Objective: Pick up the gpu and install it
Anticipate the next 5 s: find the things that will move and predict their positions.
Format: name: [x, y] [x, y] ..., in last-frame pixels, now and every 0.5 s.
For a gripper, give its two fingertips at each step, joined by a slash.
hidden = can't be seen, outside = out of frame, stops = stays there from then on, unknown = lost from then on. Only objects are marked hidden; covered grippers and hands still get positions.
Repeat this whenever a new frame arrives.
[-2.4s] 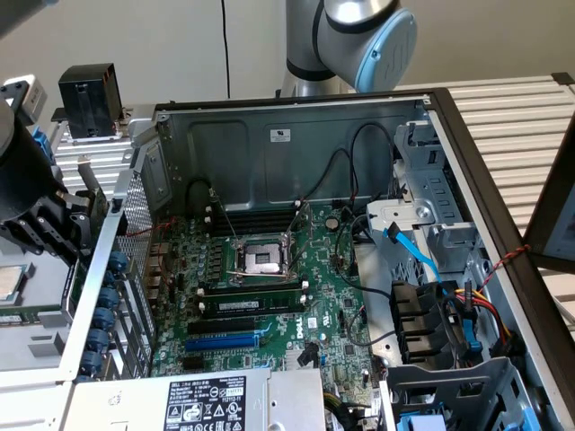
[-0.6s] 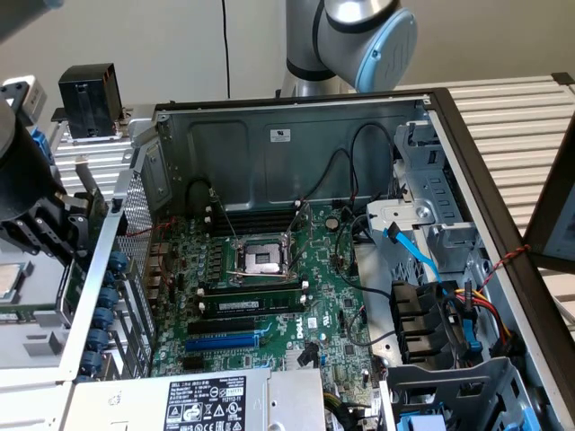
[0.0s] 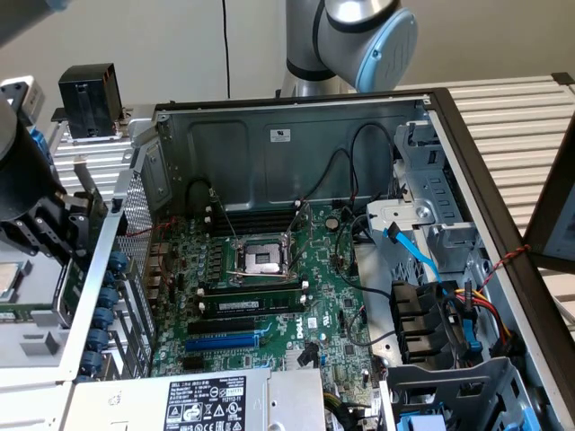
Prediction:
black robot gripper: [66, 267]/[84, 267] [65, 267]/[83, 267] [65, 267]/[83, 268] [65, 268]/[83, 268] [65, 268]/[83, 269] [64, 268]/[82, 269] [63, 264]/[81, 265] [62, 260]/[80, 262] [61, 256]/[79, 259] [59, 251]/[77, 254] [61, 249]/[76, 248]

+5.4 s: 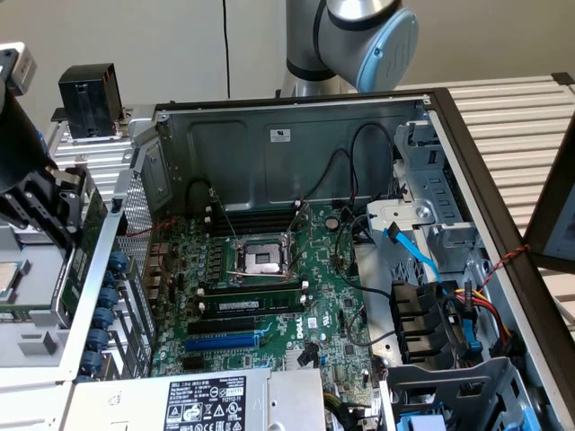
black robot gripper: [66, 251]/[76, 244] [61, 249]/[75, 246] [55, 249]/[74, 251] [50, 255]/[73, 254] [48, 262]/[72, 259] [49, 270]/[74, 266] [52, 272]/[77, 266] [55, 270]/[79, 266] [58, 268]/[82, 264] [60, 270]/[84, 267] [61, 271]/[84, 268]

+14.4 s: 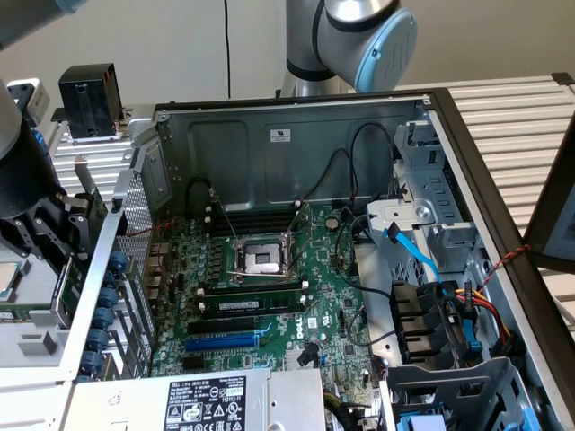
green graphics card: [83, 251] [83, 251] [82, 251] [81, 251] [81, 251] [80, 248] [79, 244] [76, 237] [72, 224] [65, 206] [57, 188]
black robot gripper: [60, 276]/[85, 270] [61, 273]/[85, 270] [61, 271]/[83, 270] [62, 269]/[81, 271] [62, 269]/[81, 271] [60, 264]/[79, 266] [58, 257]/[78, 259] [55, 249]/[76, 251] [50, 235]/[71, 237] [43, 215]/[65, 220] [35, 197]/[57, 203]

